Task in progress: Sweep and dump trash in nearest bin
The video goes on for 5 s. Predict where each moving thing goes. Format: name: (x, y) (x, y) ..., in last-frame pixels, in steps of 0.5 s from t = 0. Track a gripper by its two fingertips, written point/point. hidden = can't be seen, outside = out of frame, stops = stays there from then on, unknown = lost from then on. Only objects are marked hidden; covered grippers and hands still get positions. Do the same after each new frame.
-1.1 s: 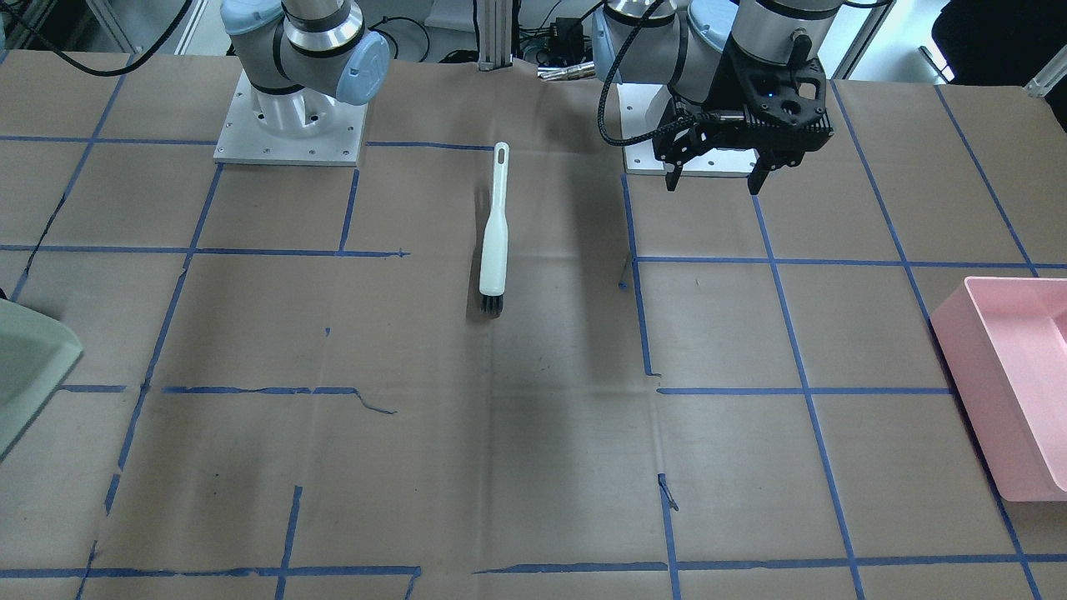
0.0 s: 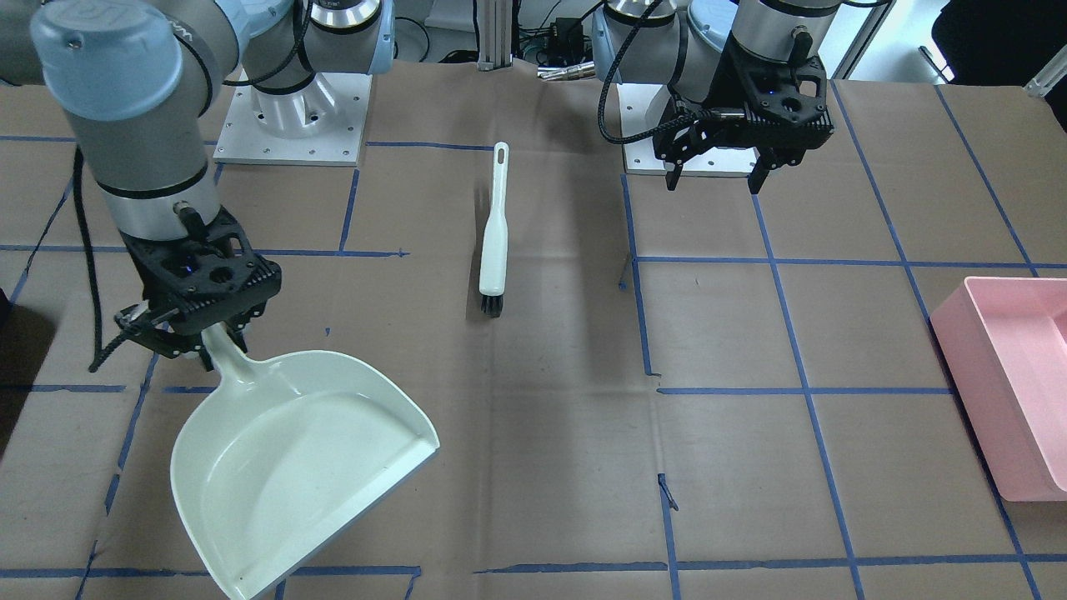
pale green dustpan: (293, 457) (411, 463) (449, 472) (474, 483) (499, 493) stops
robot's right gripper: (241, 350)/(213, 365) (390, 355)/(365, 364) (484, 388)/(462, 392) (507, 400)/(485, 402) (501, 402)/(479, 403) (501, 405)/(479, 405) (503, 404)/(481, 405) (515, 404)/(460, 406) (479, 384)/(408, 384) (345, 328)/(263, 334) (246, 271)/(158, 278)

